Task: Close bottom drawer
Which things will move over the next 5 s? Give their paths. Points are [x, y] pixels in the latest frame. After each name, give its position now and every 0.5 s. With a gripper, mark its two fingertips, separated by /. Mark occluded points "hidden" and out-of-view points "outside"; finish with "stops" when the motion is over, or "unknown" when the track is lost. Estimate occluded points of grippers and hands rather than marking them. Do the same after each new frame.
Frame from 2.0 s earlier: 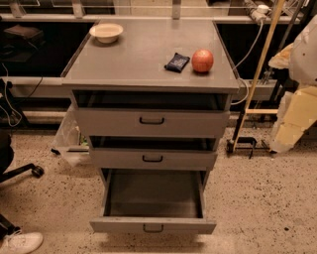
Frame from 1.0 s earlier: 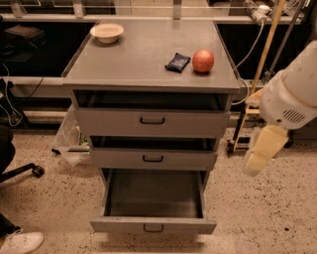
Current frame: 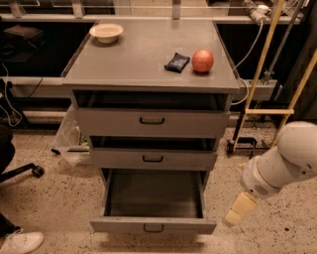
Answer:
robot gripper: [239, 166]/[226, 224] [238, 178]/[227, 232] [232, 182]/[226, 236] [216, 194]/[215, 244] [199, 205]/[204, 252] [202, 214]/[203, 252] [204, 223]/[202, 252] [205, 222]/[204, 252] [207, 220]/[209, 252] [209, 220]/[210, 252] [211, 223]/[211, 252]

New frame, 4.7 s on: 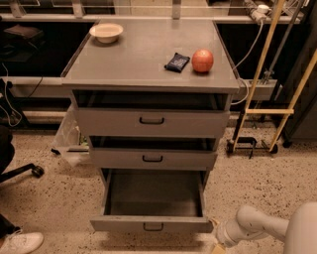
gray drawer with black handle: [154, 200] [154, 200] [154, 200] [154, 200] [154, 200] [154, 200] [154, 200] [154, 195] stops
robot gripper: [210, 220]/[210, 252] [211, 224]/[211, 252] [211, 229]/[212, 252] [206, 237]/[208, 252] [195, 247]/[200, 252] [192, 247]/[197, 252] [197, 230]/[202, 252] [205, 203]/[202, 245] [201, 200]/[199, 242] [204, 206]/[202, 249] [206, 215]/[205, 252]

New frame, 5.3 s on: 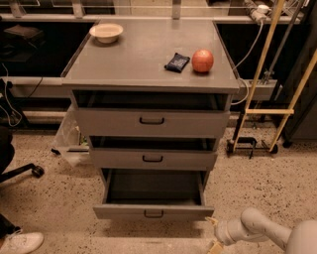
gray drawer with black handle: [154, 193] [154, 193] [154, 192] [154, 190] [154, 183] [154, 180] stops
robot gripper: [206, 218]/[206, 252] [200, 217]/[201, 252] [187, 216]/[191, 246] [180, 210]/[185, 240] [187, 196]/[185, 232] [191, 187]/[186, 223] [193, 180]/[187, 214] [193, 181]/[186, 214] [192, 182]/[185, 213] [197, 182]/[188, 211] [214, 180]/[197, 207]

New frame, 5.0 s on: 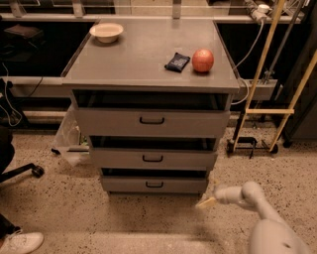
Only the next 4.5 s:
robot gripper: [214, 180]/[197, 207] [251, 170]/[226, 195] [271, 167]/[242, 191] [282, 168]/[250, 193] [308, 167]/[270, 196] [301, 144]/[268, 182] [300, 138]/[268, 177] [301, 136]/[274, 182] [310, 121]/[286, 167] [315, 112]/[293, 155]

